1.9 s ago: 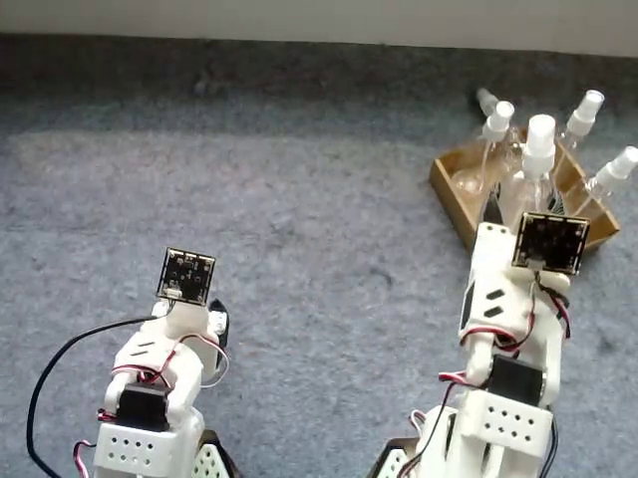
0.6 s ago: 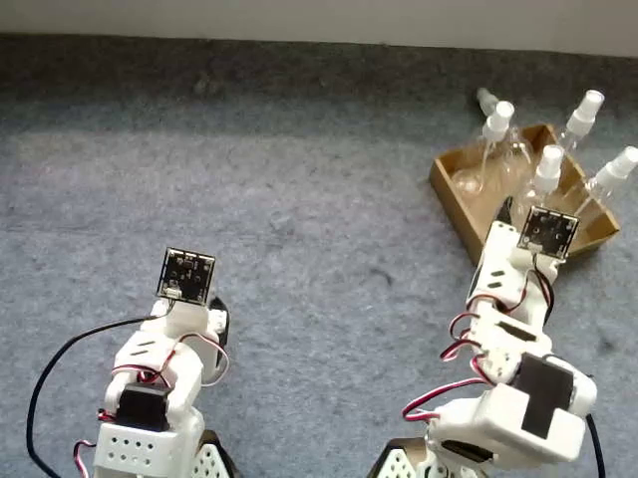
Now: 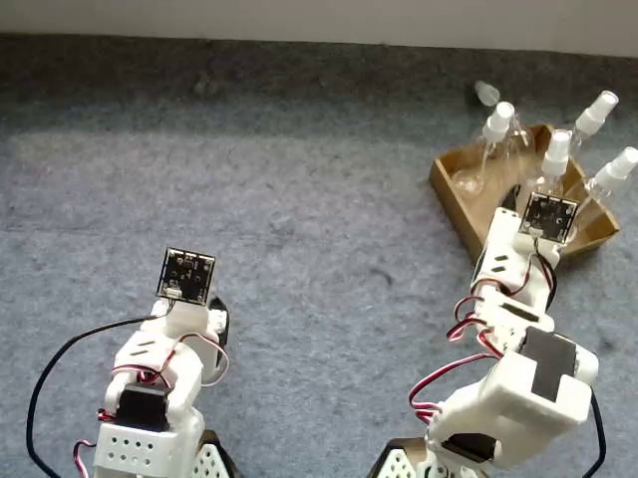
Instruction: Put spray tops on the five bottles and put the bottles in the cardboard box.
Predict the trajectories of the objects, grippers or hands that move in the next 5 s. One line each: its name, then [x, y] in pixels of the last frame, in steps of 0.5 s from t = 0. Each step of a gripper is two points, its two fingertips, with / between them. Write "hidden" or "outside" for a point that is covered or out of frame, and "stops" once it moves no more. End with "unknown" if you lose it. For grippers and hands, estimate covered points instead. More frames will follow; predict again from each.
clear spray bottle: [545, 183] [540, 195] [537, 205] [536, 219] [533, 228] stops
left gripper: [211, 300]/[217, 297] [211, 300]/[217, 297] [211, 300]/[217, 297] [211, 300]/[217, 297] [211, 300]/[217, 297] [211, 300]/[217, 297] [211, 300]/[217, 297] [201, 297]/[207, 295] [190, 295]/[196, 293] stops
right gripper: [518, 184]/[564, 197] [515, 196]/[561, 208] [513, 205]/[560, 216] [515, 209]/[569, 224] [510, 216]/[570, 231] [505, 227]/[565, 240] [514, 224]/[582, 241] [498, 223]/[576, 234] [461, 243]/[538, 244] [449, 285]/[493, 283] [459, 298]/[469, 297]

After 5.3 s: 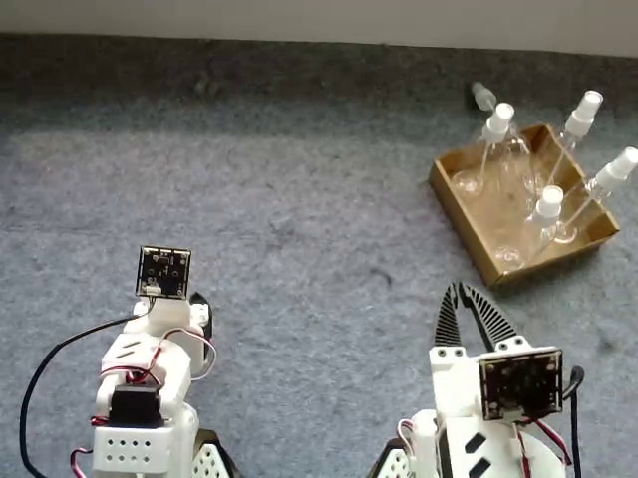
left gripper: [190, 295]/[196, 293] [190, 295]/[196, 293] [191, 295]/[197, 293] [191, 311]/[197, 309] [190, 338]/[197, 337] [180, 338]/[187, 337] stops
right gripper: [453, 283]/[462, 282] [441, 279]/[448, 278] [419, 297]/[427, 297] [411, 319]/[418, 319] [411, 343]/[418, 344] stops

